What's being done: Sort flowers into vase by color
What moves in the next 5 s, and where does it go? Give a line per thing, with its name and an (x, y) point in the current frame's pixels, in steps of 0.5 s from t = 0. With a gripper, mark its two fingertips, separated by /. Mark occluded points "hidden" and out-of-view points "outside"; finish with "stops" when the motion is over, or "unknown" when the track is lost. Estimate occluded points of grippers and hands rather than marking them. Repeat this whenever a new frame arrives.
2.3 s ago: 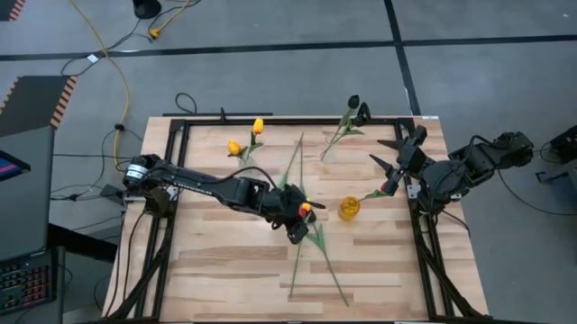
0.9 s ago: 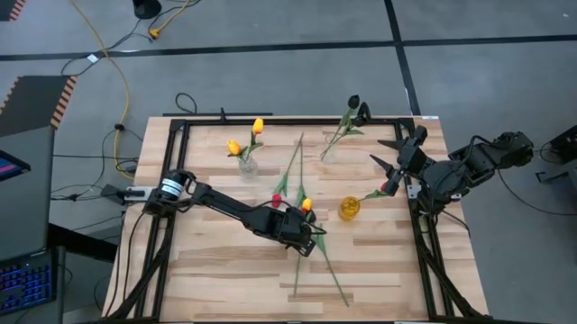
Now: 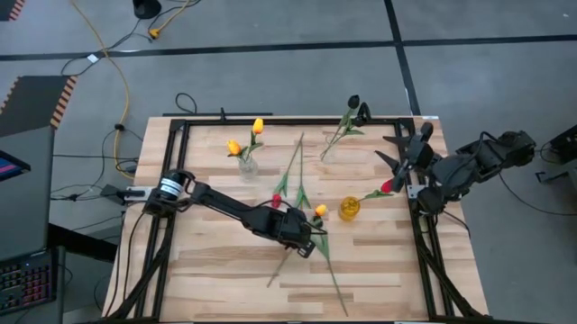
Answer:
yellow tulip: (298, 244) (298, 205) (285, 167) (266, 138) (243, 112) (239, 113) (241, 122) (243, 128) (245, 134) stops
robot's left gripper: (301, 238)/(301, 238) (299, 206)/(299, 206) (284, 163)/(284, 163) (270, 136)/(270, 136) (241, 105)/(241, 105) (242, 114)/(242, 114) (244, 123)/(244, 123) (244, 130)/(245, 131) (244, 133)/(246, 135) (243, 128)/(247, 135) (241, 117)/(246, 124)
robot's right gripper: (376, 151)/(384, 137) (381, 147)/(389, 134) (381, 147)/(389, 134) (381, 147)/(389, 134) (381, 143)/(389, 131) (376, 140)/(386, 128) (371, 138)/(381, 126) (372, 135)/(383, 124) (372, 135)/(383, 124) (373, 132)/(383, 122) (370, 142)/(377, 129)

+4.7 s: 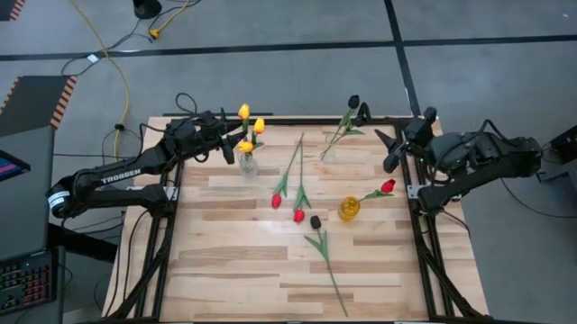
robot's left gripper: (243, 124)/(247, 131) (240, 114)/(245, 122) (237, 122)/(242, 130) (228, 130)/(233, 137) (219, 130)/(224, 138) (224, 136)/(228, 144) stops
robot's right gripper: (375, 130)/(385, 119) (369, 149)/(375, 135) (369, 162)/(373, 147) (361, 171)/(365, 156) (347, 211)/(348, 196) (334, 247)/(339, 236) (328, 258)/(336, 249) (327, 262)/(336, 254) (323, 256)/(332, 249) (324, 259)/(333, 252) (325, 260)/(331, 255)

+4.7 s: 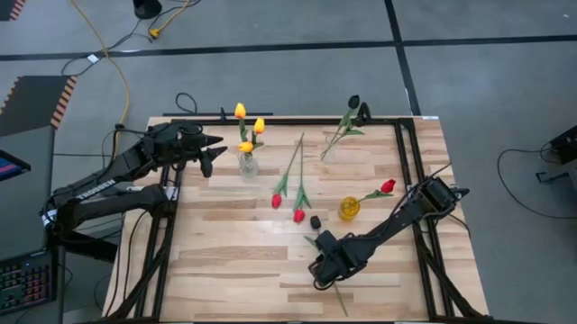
black tulip: (327, 262) (327, 253) (326, 243) (325, 234) (341, 199) (354, 166) (363, 134) (340, 121) (337, 119) (331, 121) (324, 122)
black tulip: (341, 126) (341, 126) (341, 126) (341, 126) (341, 126) (341, 126) (341, 126) (341, 126) (338, 125) (331, 123) (321, 122)
black tulip: (343, 135) (343, 135) (343, 135) (343, 135) (343, 135) (343, 135) (343, 135) (343, 135) (343, 134) (338, 131) (331, 129)
clear glass vase: (329, 154) (329, 154) (329, 154) (329, 154) (329, 154) (329, 154) (329, 154) (329, 154) (328, 153) (325, 152) (316, 150)
robot's left gripper: (223, 140)/(227, 147) (223, 141)/(227, 148) (225, 144)/(228, 152) (228, 150)/(230, 159) (229, 153)/(232, 162) (229, 150)/(232, 157) (227, 144)/(231, 151) stops
robot's right gripper: (323, 260)/(332, 253) (325, 260)/(329, 257) (324, 262)/(325, 261) (323, 237)/(323, 236) (334, 192)/(334, 191) (351, 159)/(351, 157) (357, 126)/(357, 124) (335, 116)/(336, 115) (333, 115)/(333, 114) (331, 118)/(331, 117) (326, 122)/(326, 121)

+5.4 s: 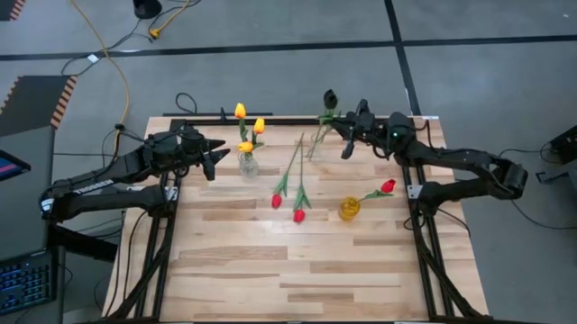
black tulip: (325, 122) (324, 122) (322, 121) (322, 121) (319, 124) (316, 125) (314, 126) (313, 126) (314, 128) (316, 134) (315, 135)
robot's right gripper: (326, 120)/(327, 119) (325, 121)/(325, 120) (323, 119)/(324, 118) (322, 119)/(323, 118) (318, 123)/(319, 122) (312, 121)/(313, 120) (312, 122)/(312, 121) (311, 124)/(312, 122) (312, 121)/(314, 119) (310, 124)/(315, 117) (309, 125)/(315, 119)

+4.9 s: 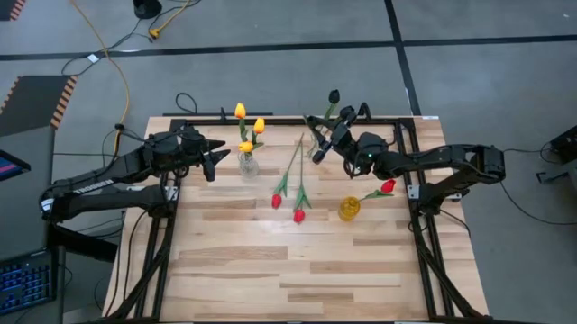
amber glass vase: (349, 209) (349, 209) (349, 209) (349, 209) (349, 209) (349, 209) (349, 209) (349, 209) (346, 208) (334, 206) (329, 204)
red tulip: (371, 195) (371, 195) (371, 195) (371, 195) (371, 195) (371, 195) (371, 195) (371, 195) (369, 197) (357, 199) (345, 190)
robot's left gripper: (226, 143)/(230, 150) (226, 143)/(230, 150) (226, 143)/(230, 150) (226, 143)/(230, 150) (226, 143)/(230, 150) (225, 141)/(229, 149) (228, 152)/(231, 161) (261, 178)/(263, 188) (288, 191)/(291, 201) (316, 192)/(321, 201) (310, 187)/(316, 195)
robot's right gripper: (309, 125)/(315, 118) (304, 127)/(313, 116) (306, 127)/(316, 115) (312, 129)/(321, 115) (321, 139)/(328, 124) (330, 144)/(335, 127) (354, 146)/(358, 130) (371, 144)/(377, 128) (364, 164)/(367, 148) (359, 169)/(361, 153) (360, 160)/(364, 144)

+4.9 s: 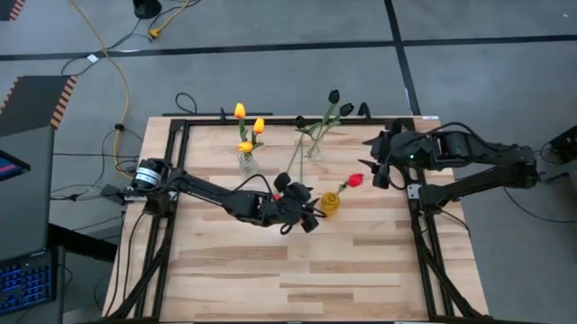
black tulip: (310, 135) (310, 135) (310, 135) (310, 135) (310, 135) (310, 135) (313, 136) (320, 140) (324, 143) stops
red tulip: (301, 184) (301, 184) (301, 184) (301, 184) (301, 184) (301, 184) (301, 184) (298, 186) (291, 190) (281, 196) (279, 203)
robot's left gripper: (314, 188)/(319, 197) (303, 186)/(310, 191) (302, 185)/(309, 190) (298, 184)/(306, 188) (298, 180)/(305, 184) (298, 184)/(305, 188) (300, 187)/(301, 188) (299, 188)/(299, 188) (289, 196)/(289, 196) (281, 195)/(281, 195) (280, 204)/(280, 205)
robot's right gripper: (359, 161)/(363, 145) (367, 158)/(371, 141) (369, 159)/(373, 143) (370, 160)/(374, 143) (371, 160)/(374, 144) (371, 160)/(374, 144) (372, 159)/(375, 143) (375, 158)/(379, 142) (374, 164)/(376, 147) (373, 181)/(371, 163) (376, 199)/(371, 181)

